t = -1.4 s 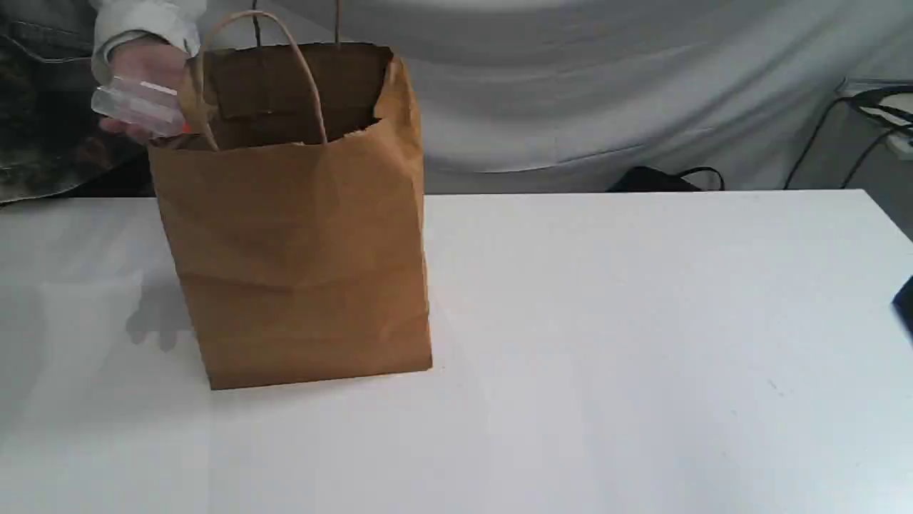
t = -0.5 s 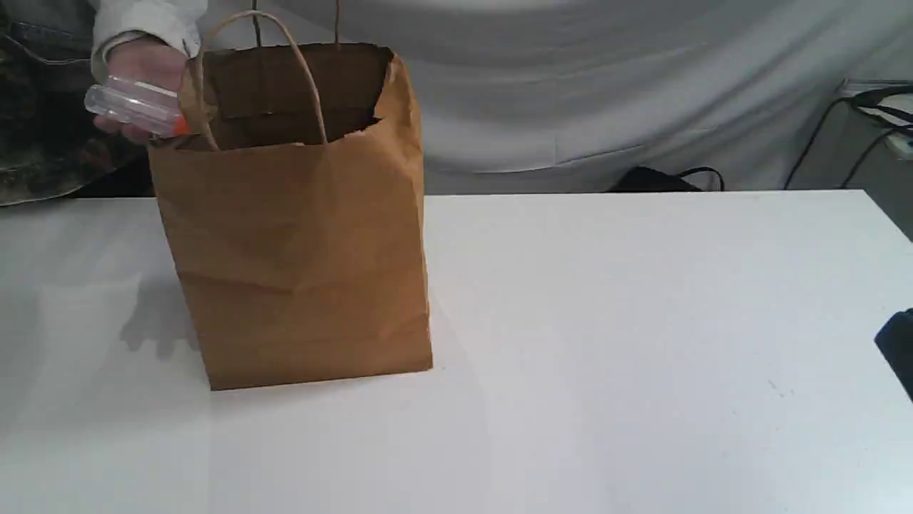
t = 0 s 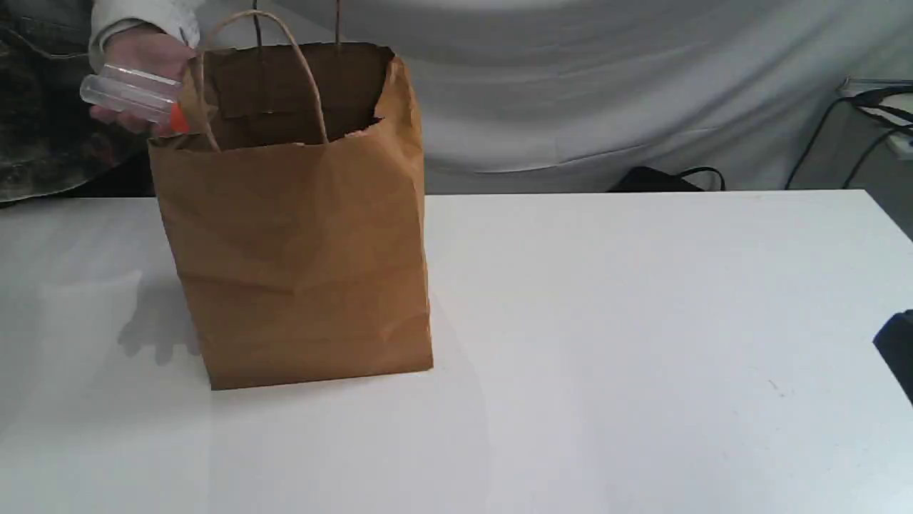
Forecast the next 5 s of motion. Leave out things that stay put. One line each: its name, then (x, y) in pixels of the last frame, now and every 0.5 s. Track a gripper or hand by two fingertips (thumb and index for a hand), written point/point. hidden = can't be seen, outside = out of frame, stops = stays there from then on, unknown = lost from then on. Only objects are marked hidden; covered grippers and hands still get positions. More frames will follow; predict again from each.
brown paper bag: (295, 218) (295, 218) (295, 218) (295, 218) (295, 218) (297, 204) (351, 167) (357, 186) (384, 210) stops
left gripper: outside outside (103, 24)/(155, 21) (145, 35)/(209, 24) (164, 76)/(235, 68) (219, 87)/(251, 44) (228, 89)/(260, 40) (224, 97)/(257, 63) (292, 116)/(310, 74) (291, 120)/(311, 80) (288, 118)/(309, 72)
right gripper: (873, 338)/(912, 513) (867, 343)/(912, 513) (860, 348)/(912, 513) (853, 352)/(912, 513) (850, 351)/(912, 513) (850, 347)/(912, 513) outside (767, 107)/(802, 60) (612, 54)/(649, 10) (519, 33)/(535, 10) (447, 95)/(466, 59)
human hand: (197, 83)/(165, 133) (196, 79)/(164, 132) (196, 76)/(163, 130) (195, 73)/(163, 128) (195, 74)/(163, 128) (197, 82)/(165, 131) (204, 124)/(168, 133) (203, 123)/(168, 134) (204, 130)/(168, 136) stops

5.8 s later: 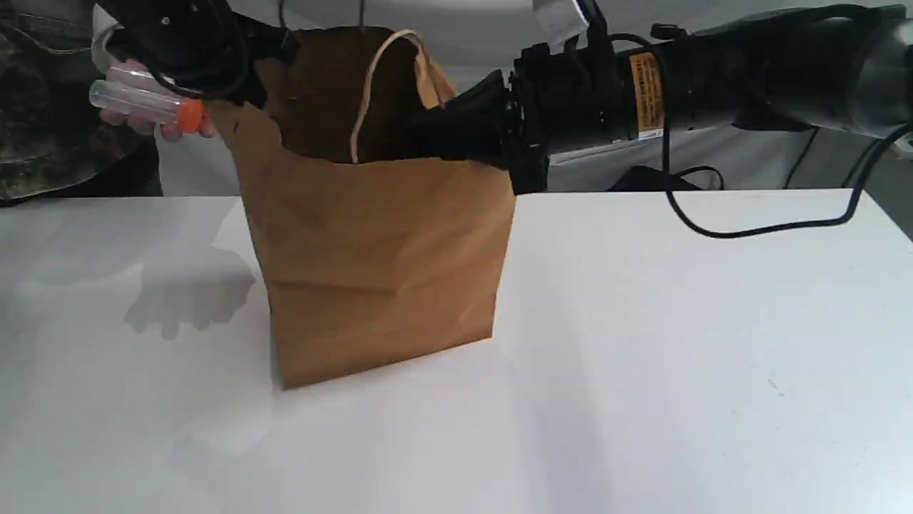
brown paper bag: (367, 204) (374, 236) (402, 231) (407, 234) (342, 240) (332, 210) (302, 238) stops
clear tube with orange cap: (146, 106) (173, 69) hidden hidden hidden hidden hidden hidden hidden hidden hidden
left gripper: (264, 106)/(295, 60) (228, 154)/(245, 103) (237, 178)/(260, 109) (240, 174)/(257, 100) (200, 131)/(234, 93) (194, 97)/(214, 49) (222, 87)/(208, 26) (183, 17)/(171, 0) outside outside outside
right gripper: (408, 134)/(419, 119) (347, 4)/(352, 0) (349, 0)/(357, 0) (321, 4)/(328, 0) (337, 29)/(334, 14) (399, 133)/(405, 121) (371, 173)/(425, 61) (461, 68)/(508, 1) (718, 66)/(743, 16) (873, 64)/(885, 26) outside
human hand: (208, 133)/(173, 138) (221, 79)/(193, 100) outside (297, 11)/(257, 21) outside outside outside (180, 74)/(154, 83) outside outside outside

